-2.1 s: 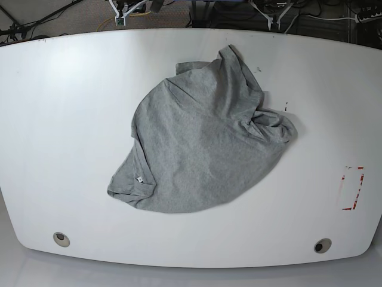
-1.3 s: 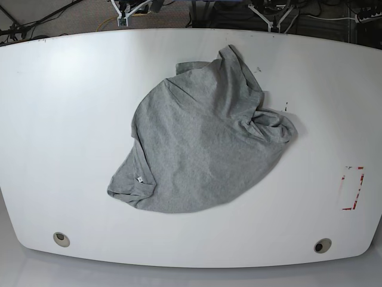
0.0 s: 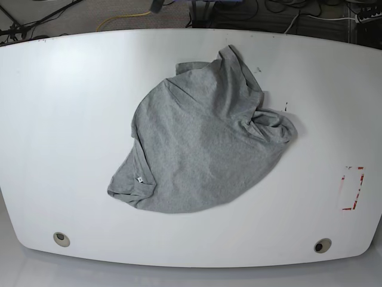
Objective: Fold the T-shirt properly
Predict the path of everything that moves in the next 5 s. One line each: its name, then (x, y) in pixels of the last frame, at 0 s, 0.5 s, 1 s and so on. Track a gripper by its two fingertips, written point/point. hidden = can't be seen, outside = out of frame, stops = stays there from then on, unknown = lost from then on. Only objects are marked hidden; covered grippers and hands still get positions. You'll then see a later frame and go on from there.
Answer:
grey T-shirt: (201, 141) (201, 141) (201, 141) (201, 141) (201, 141) (201, 141) (201, 141) (202, 141) (196, 141) (185, 147) (178, 154)
robot's left gripper: outside (313, 1)/outside (345, 26)/(331, 26) (352, 41)/(329, 41) (352, 44)/(328, 46) (354, 60)/(330, 62) (351, 70)/(327, 73) (351, 75)/(327, 79) (316, 76)/(291, 73) (287, 79)/(263, 74) (252, 98)/(228, 93)
robot's right gripper: outside outside (110, 14)/(103, 13) (124, 56)/(103, 56) (138, 106)/(119, 106) (145, 115)/(131, 110) (158, 121)/(145, 115) (152, 118)/(152, 118) (142, 159)/(141, 159) (129, 207)/(128, 208) (130, 229)/(129, 230)

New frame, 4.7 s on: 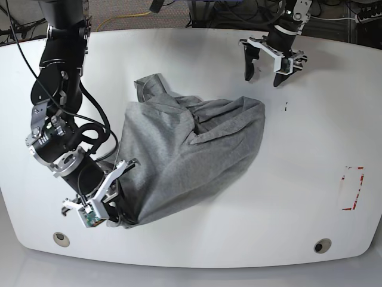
grey T-shirt: (180, 151) (177, 156) (175, 158) (183, 157) (204, 172) (238, 210) (252, 242) (231, 204) (215, 160) (215, 141) (215, 135)
robot's left gripper: (276, 84)/(252, 79) (245, 108)/(221, 104) (240, 121)/(226, 119) (258, 126)/(257, 126) (322, 160)/(321, 160) (380, 219)/(379, 219) outside (364, 194)/(363, 194) (343, 133)/(342, 133) (339, 97)/(337, 96) (341, 105)/(318, 97)
robot's right gripper: (129, 221)/(129, 222) (133, 230)/(132, 230) (124, 233)/(123, 234) (116, 230)/(116, 231) (97, 266)/(97, 267) outside outside (94, 271)/(93, 272) (88, 183)/(87, 184) (100, 122)/(100, 122) (108, 115)/(87, 112)

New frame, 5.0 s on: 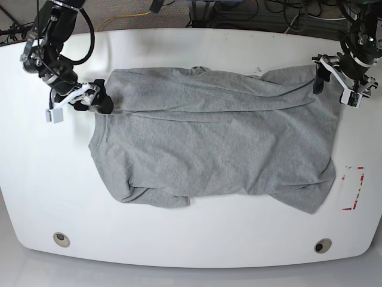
grey T-shirt: (215, 135) (215, 135) (215, 135) (215, 135) (215, 135) (214, 134) (213, 132) (212, 130) (196, 147) (183, 179) (191, 224)
robot's left gripper: (341, 105)/(318, 97) (359, 104)/(336, 101) outside/(369, 105) (376, 83)/(354, 96) (358, 83)/(338, 96) (342, 90)/(333, 96) (350, 101)/(349, 101) (340, 110)/(340, 110) (314, 147)/(313, 147) (313, 202)/(311, 201) (333, 266)/(332, 266)
robot's right gripper: (108, 115)/(87, 112) (105, 92)/(89, 85) (127, 92)/(111, 84) (129, 90)/(117, 85) (128, 83)/(125, 82) (127, 82)/(126, 82) (117, 85)/(117, 85) (106, 74)/(105, 74) (89, 123)/(88, 122) (73, 196)/(72, 196) (61, 269)/(60, 268)

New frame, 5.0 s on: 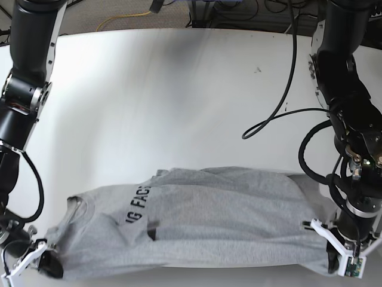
grey T-shirt: (191, 224) (220, 254) (200, 233) (201, 184) (203, 141) (206, 117) (208, 117) (209, 126) (207, 131) stops
robot's left gripper: (333, 266)/(332, 266) outside outside (317, 194)/(316, 193) (312, 104)/(311, 103) (325, 52)/(324, 52) (330, 74)/(329, 74) (329, 99)/(328, 99) (330, 123)/(326, 121) (347, 142)/(328, 134) (354, 135)/(335, 130)
robot's right gripper: (61, 269)/(60, 268) outside (42, 280)/(41, 281) (61, 193)/(60, 193) (80, 117)/(79, 117) (82, 71)/(81, 71) (81, 82)/(80, 82) (92, 105)/(91, 105) (91, 117)/(90, 117) (90, 122)/(72, 119) (86, 98)/(66, 98)

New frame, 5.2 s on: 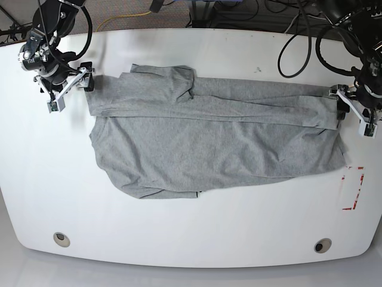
grey T-shirt: (207, 133) (207, 133) (207, 133) (208, 133) (210, 134) (195, 126) stops
robot's left gripper: (361, 127)/(342, 123) (357, 113)/(338, 110) (354, 106)/(335, 102) (351, 104)/(334, 101) (353, 112)/(353, 112) (381, 113)/(381, 113) outside (364, 107)/(344, 102) (337, 119)/(317, 113) (334, 122)/(315, 116) (334, 124)/(332, 124)
robot's right gripper: (89, 92)/(68, 93) (96, 89)/(75, 91) (103, 87)/(81, 90) (101, 88)/(82, 90) (96, 91)/(94, 91) (77, 92)/(76, 92) (74, 92)/(72, 92) (80, 97)/(58, 100) (89, 90)/(66, 93) (96, 103)/(75, 103) (95, 111)/(77, 111)

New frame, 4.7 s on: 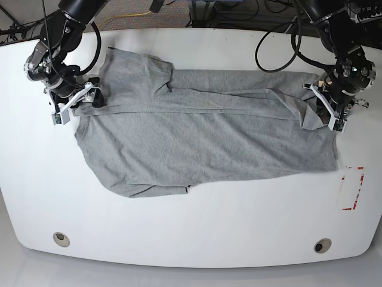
robot's left gripper: (329, 119)/(320, 117) (342, 126)/(340, 126) (352, 133)/(351, 133) (353, 121)/(332, 116) (326, 118)/(305, 112) (316, 119)/(295, 112) (306, 127)/(302, 126) (329, 130)/(328, 130) (357, 140)/(355, 140) (363, 134)/(341, 129) (335, 108)/(314, 102)
robot's right gripper: (98, 108)/(78, 108) (88, 114)/(83, 114) (84, 129)/(83, 129) (90, 132)/(88, 132) (91, 132)/(90, 132) (91, 128)/(89, 128) (91, 128)/(90, 128) (91, 128)/(89, 128) (92, 128)/(90, 129) (95, 128)/(74, 130) (85, 89)/(65, 87)

